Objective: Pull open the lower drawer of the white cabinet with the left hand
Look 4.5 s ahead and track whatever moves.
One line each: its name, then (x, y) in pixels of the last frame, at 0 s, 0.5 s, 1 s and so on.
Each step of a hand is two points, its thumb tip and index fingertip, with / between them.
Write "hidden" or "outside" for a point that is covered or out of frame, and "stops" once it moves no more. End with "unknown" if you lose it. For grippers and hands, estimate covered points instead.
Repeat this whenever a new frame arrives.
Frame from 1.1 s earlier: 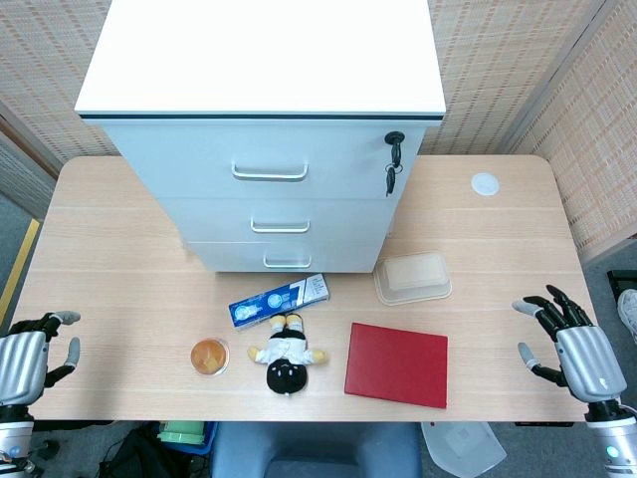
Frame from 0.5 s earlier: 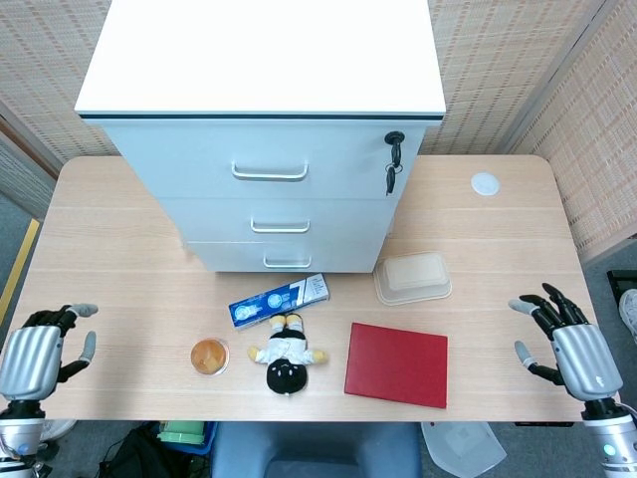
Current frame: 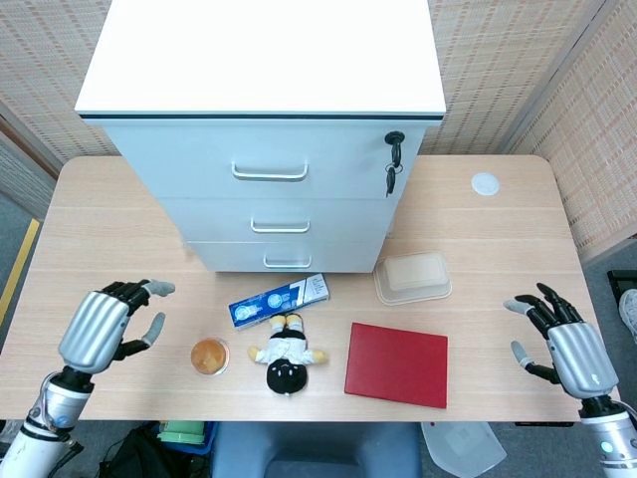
white middle cabinet drawer: (279, 220) (279, 220) (279, 220) (279, 220) (278, 224) (278, 233) (277, 241) (276, 248) stops
left robot hand: (162, 314)/(174, 289) (221, 289)/(236, 253) (256, 268)/(270, 234) (264, 257)/(277, 225) (263, 260)/(276, 232) (261, 275)/(274, 250) (260, 292)/(274, 267) (259, 307)/(274, 282) (241, 316)/(254, 298) (218, 319)/(227, 309)
right robot hand: (514, 343)/(504, 304) (515, 345)/(505, 306) (518, 345)/(508, 307) (527, 347)/(517, 309) (530, 348)/(521, 310) stops

